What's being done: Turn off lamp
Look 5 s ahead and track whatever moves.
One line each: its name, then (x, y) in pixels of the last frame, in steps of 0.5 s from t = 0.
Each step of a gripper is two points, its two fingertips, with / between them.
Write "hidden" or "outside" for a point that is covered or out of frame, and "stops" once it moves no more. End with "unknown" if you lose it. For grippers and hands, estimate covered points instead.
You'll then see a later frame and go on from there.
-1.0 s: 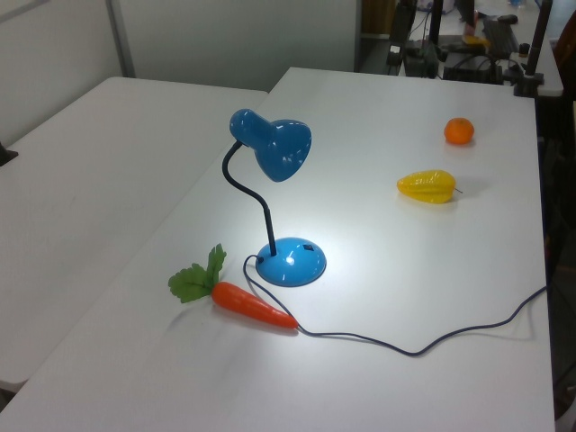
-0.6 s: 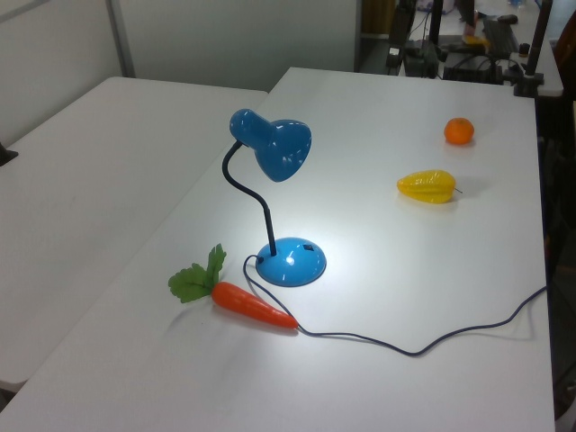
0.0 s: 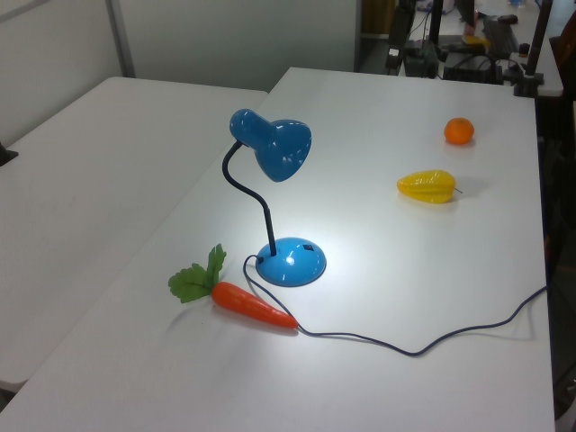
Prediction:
gripper: (397, 56)/(391, 69) (395, 60)/(391, 71) (392, 70)/(391, 72) (388, 78)/(388, 78) (370, 115)/(370, 115) (362, 145)/(362, 145) (342, 177)/(342, 177) (325, 212)/(325, 212) (314, 234)/(314, 234) (313, 244)/(313, 244) (311, 247)/(311, 247)

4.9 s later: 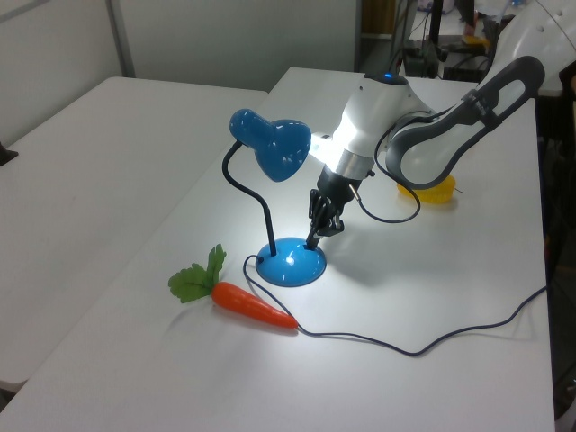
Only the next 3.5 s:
gripper: (311, 245)/(311, 246) (311, 247)/(311, 248) (312, 248)/(313, 249) (329, 254)/(329, 255) (370, 220)/(371, 223) (406, 139)/(408, 158) (421, 74)/(414, 91) (413, 48)/(405, 63)

